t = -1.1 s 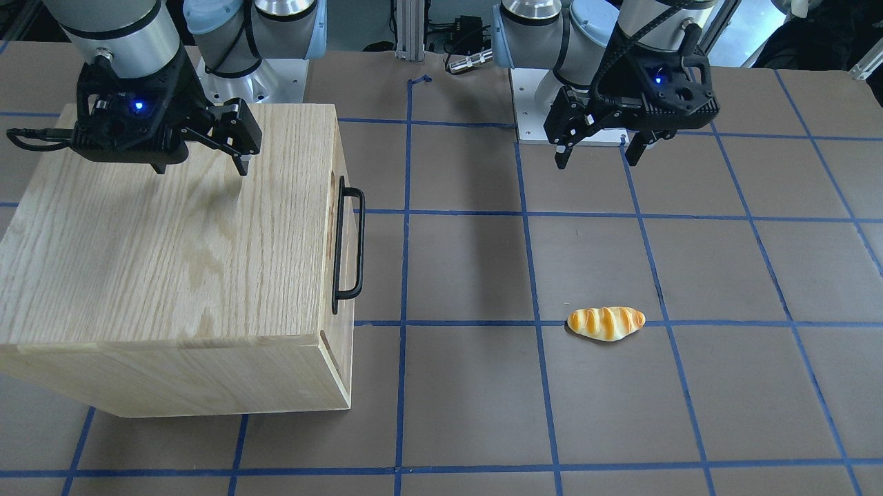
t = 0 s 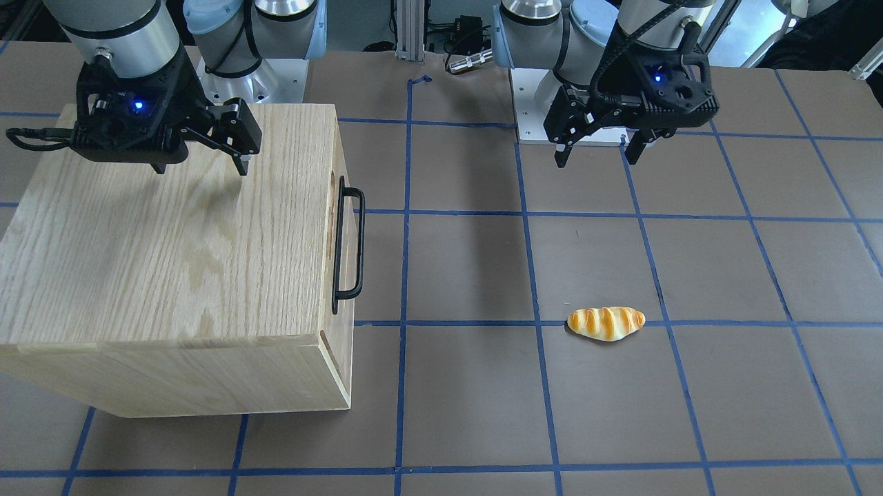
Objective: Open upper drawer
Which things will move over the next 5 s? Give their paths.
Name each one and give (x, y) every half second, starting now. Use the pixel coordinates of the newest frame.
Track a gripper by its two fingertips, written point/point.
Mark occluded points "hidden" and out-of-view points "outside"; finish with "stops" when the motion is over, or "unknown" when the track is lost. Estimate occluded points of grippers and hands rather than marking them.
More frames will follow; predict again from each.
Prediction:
wooden drawer with black handle: (259, 244) (259, 244) (259, 244) (259, 244) (259, 244) (259, 244) (267, 244) (276, 244) (308, 244) (355, 244) (398, 244)
robot's left gripper: (629, 155)/(563, 161) (613, 163)/(548, 167) (533, 188)/(468, 184) (459, 231)/(396, 225) (423, 240)/(361, 231) (414, 247)/(353, 237) (415, 250)/(355, 240) (430, 249)/(372, 239) (468, 255)/(411, 249) (519, 249)/(462, 244) (560, 242)/(504, 237)

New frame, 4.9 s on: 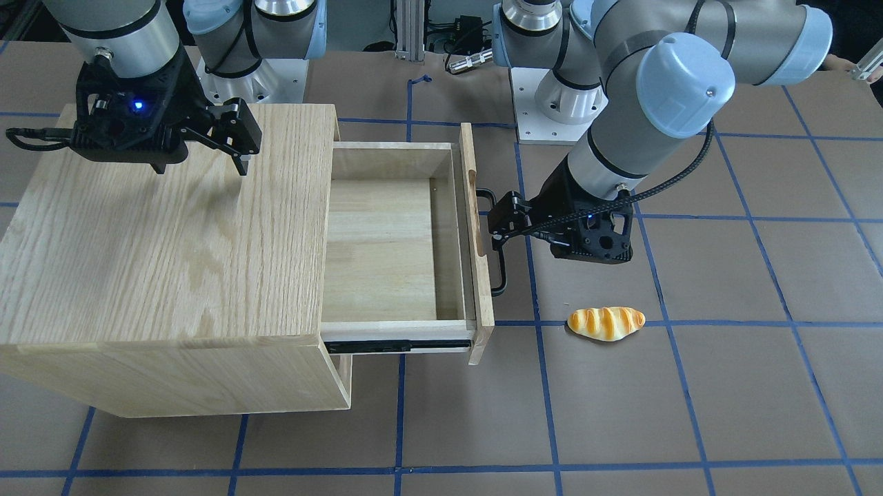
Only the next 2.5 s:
robot's left gripper: (556, 243)/(499, 238) (603, 238)/(546, 235) (640, 213)/(580, 215) (659, 190)/(592, 194) stops

